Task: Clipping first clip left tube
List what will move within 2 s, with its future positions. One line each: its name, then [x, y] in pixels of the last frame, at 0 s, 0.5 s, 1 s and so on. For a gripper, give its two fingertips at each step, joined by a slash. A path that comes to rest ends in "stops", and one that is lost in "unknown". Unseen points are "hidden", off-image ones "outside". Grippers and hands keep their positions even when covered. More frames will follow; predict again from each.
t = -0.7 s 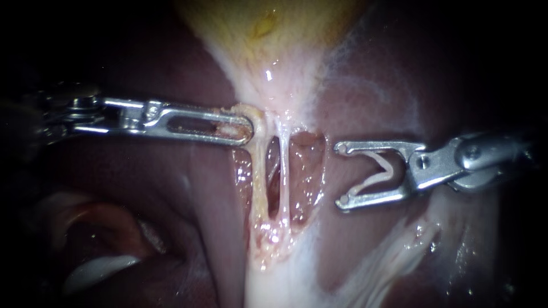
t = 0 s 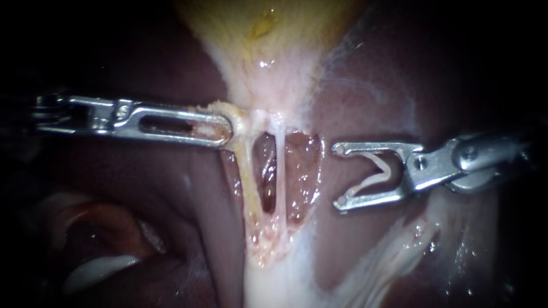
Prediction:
white surgical clip: [367, 176] [324, 191] [284, 202] [260, 214] [240, 226]
yellowish duct: [247, 175] [245, 175] [244, 175] [241, 175] [236, 175]
right gripper: [334, 149]/[335, 205] [292, 165]/[293, 220] [259, 177]/[256, 229] [234, 191]/[232, 240] [207, 208]/[211, 253]

